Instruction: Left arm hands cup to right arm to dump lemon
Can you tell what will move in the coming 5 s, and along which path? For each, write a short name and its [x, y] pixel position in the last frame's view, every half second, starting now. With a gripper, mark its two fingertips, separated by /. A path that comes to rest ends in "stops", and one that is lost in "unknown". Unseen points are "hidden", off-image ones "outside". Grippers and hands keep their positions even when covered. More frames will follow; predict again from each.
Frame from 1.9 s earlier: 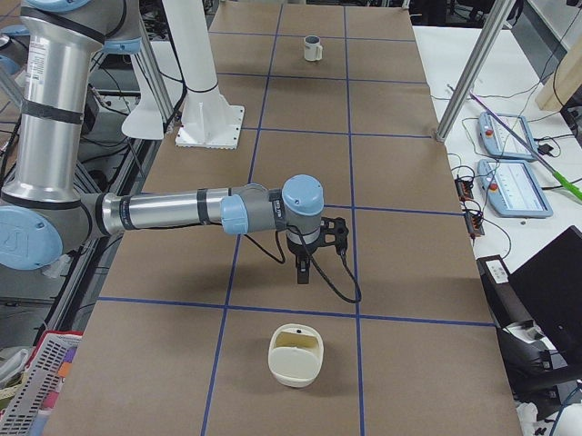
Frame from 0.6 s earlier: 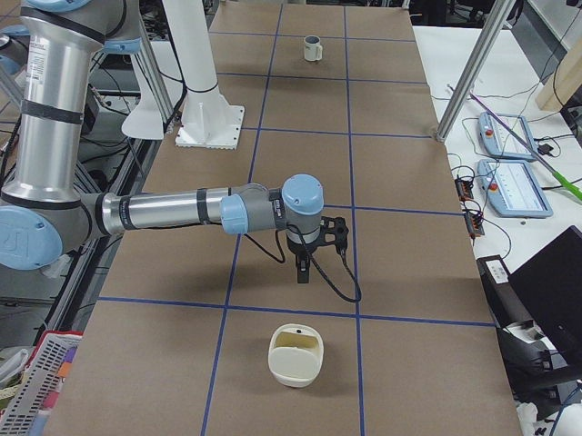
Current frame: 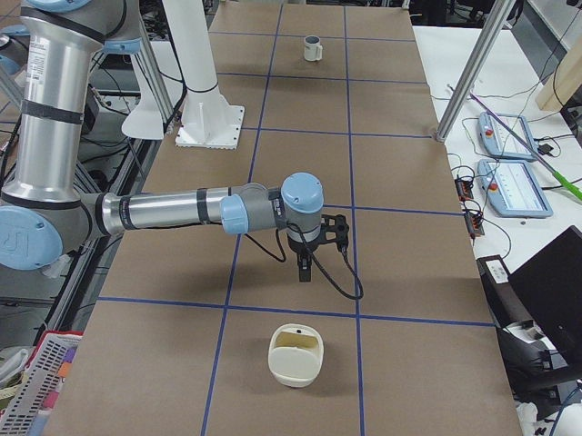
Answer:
white mug: [312, 49] [312, 49] [312, 49] [312, 49] [312, 49] [312, 49] [314, 49] [317, 50] [322, 62] [327, 75] [330, 82]
robot's left gripper: outside outside/[302, 7] [312, 13]/[308, 20] [315, 28]/[311, 35] [317, 32]/[314, 39] [314, 38]/[311, 45] [312, 44]/[311, 46] [314, 46]/[314, 46] [319, 61]/[319, 61] [320, 74]/[320, 74] [326, 82]/[326, 82]
robot's right gripper: [304, 248]/[305, 277] [305, 247]/[307, 276] [304, 243]/[305, 273] [305, 241]/[308, 270] [306, 241]/[308, 270] [305, 241]/[308, 271] [305, 242]/[308, 271] [308, 228]/[314, 256] [327, 188]/[336, 212] [343, 135]/[350, 155] [321, 109]/[329, 126]

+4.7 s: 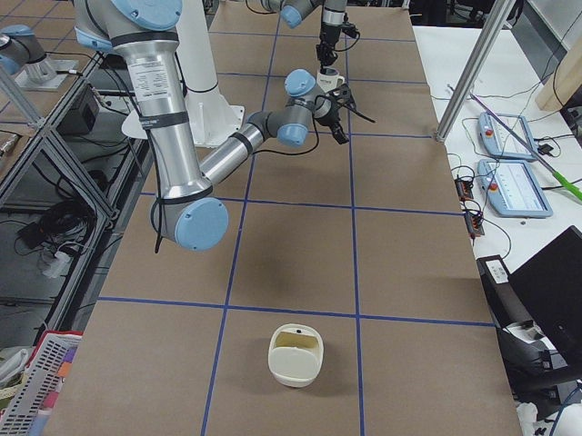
white mug: [329, 81] [331, 83] [334, 85] [335, 87] [329, 88] [325, 89] [320, 92] [316, 94] [313, 96] stops
robot's left gripper: [322, 79]/[322, 79] [328, 81]/[329, 81] [330, 80]/[330, 80] [326, 81]/[327, 82] [323, 80]/[323, 81] [315, 83]/[316, 83] [311, 85]/[311, 86] [308, 87]/[308, 87] [305, 88]/[305, 89] stops
robot's right gripper: [336, 120]/[344, 139] [309, 106]/[316, 121] [297, 100]/[304, 114] [299, 94]/[305, 108] stops

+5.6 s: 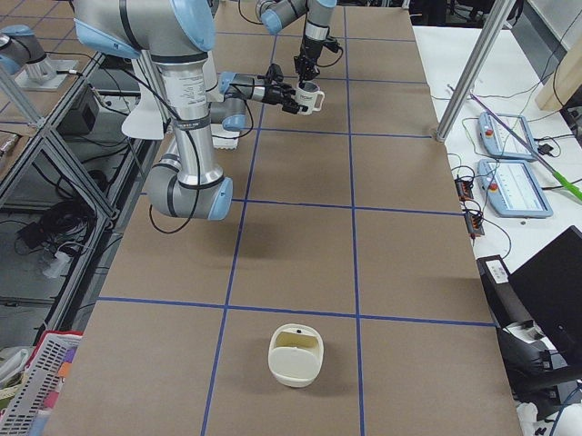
white mug: [308, 98] [308, 98] [308, 97] [309, 101] [317, 126] [320, 166] [317, 228] [315, 271] [315, 288] [312, 298] [307, 305]
yellow lemon: hidden hidden hidden hidden hidden hidden hidden [313, 272] [314, 289] hidden hidden
robot's left gripper: [299, 91]/[300, 91] [298, 89]/[299, 90] [295, 88]/[298, 91] [297, 67]/[310, 76] [303, 53]/[317, 59] stops
robot's right gripper: [303, 96]/[308, 110] [304, 97]/[309, 109] [304, 98]/[309, 109] [305, 98]/[309, 110] [312, 116]/[316, 129] [325, 162]/[329, 179] [321, 212]/[324, 235] [314, 265]/[314, 294] [319, 273]/[311, 300] [319, 281]/[308, 298] [318, 295]/[306, 300]

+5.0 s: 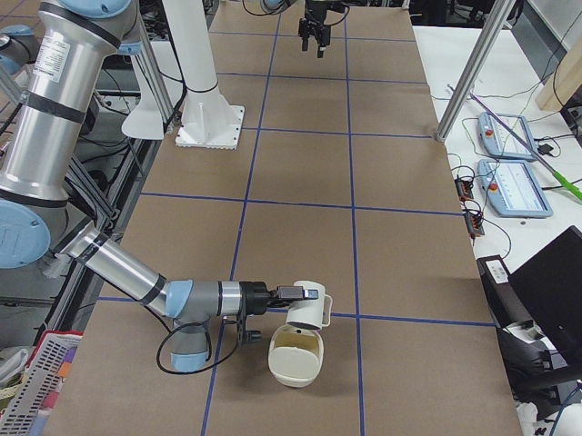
white mug: [307, 305] [301, 311] [295, 317] [299, 319] [307, 318] [309, 319] [310, 314] [321, 293] [333, 272] [364, 242] [379, 202]
robot's right gripper: [318, 295]/[306, 300] [317, 304]/[306, 300] [308, 312]/[298, 301] [303, 318]/[293, 302] [318, 317]/[308, 299] [318, 323]/[307, 302] [318, 324]/[307, 301] [328, 301]/[315, 283] [346, 265]/[328, 261] [373, 230]/[357, 241] [401, 183]/[391, 206]

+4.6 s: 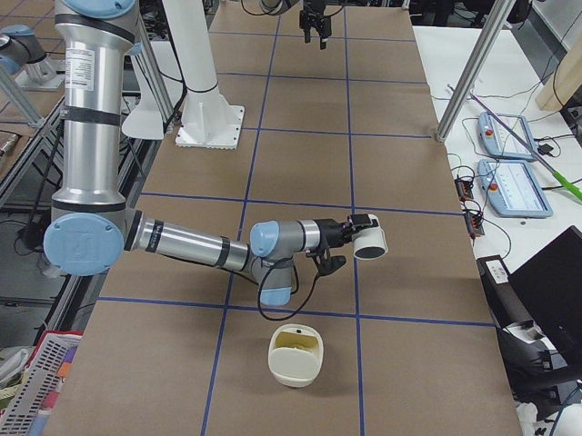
white mug: [368, 238] [381, 196] [384, 159] [361, 139] [338, 118] [324, 105] [320, 101] [317, 98] [317, 96] stops
robot's left gripper: [308, 47]/[322, 53] [309, 48]/[323, 55] [313, 52]/[326, 60] [318, 57]/[331, 65] [316, 60]/[329, 69] [311, 63]/[321, 74] [310, 69]/[318, 78] [313, 76]/[316, 79] stops
robot's right gripper: [378, 224]/[362, 237] [400, 176]/[392, 200] [375, 140]/[375, 161] [346, 117]/[347, 134] [328, 109]/[329, 123] [323, 103]/[324, 116] [318, 99]/[320, 112] [318, 98]/[319, 111] [318, 97]/[319, 110] stops

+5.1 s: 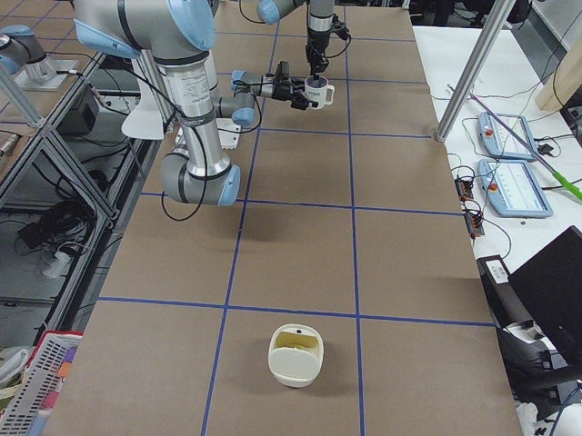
white mug: [317, 92] [317, 91] [317, 91] [317, 91] [317, 91] [321, 85] [324, 77] [323, 64] [323, 50] [325, 42] [327, 40]
robot's left gripper: [312, 80]/[315, 83] [311, 80]/[314, 84] [311, 80]/[314, 84] [311, 80]/[314, 84] [312, 81]/[312, 82] [312, 80]/[313, 80] [318, 66]/[319, 66] [316, 52]/[317, 52] [319, 42]/[319, 42] [323, 32]/[323, 32] [326, 33]/[326, 34]
robot's right gripper: [317, 92]/[318, 105] [317, 91]/[318, 104] [318, 91]/[319, 104] [318, 91]/[319, 104] [317, 91]/[319, 104] [314, 94]/[315, 108] [313, 100]/[315, 114] [325, 114]/[328, 128] [337, 141]/[345, 156] [346, 163]/[359, 179] [352, 183]/[368, 203]

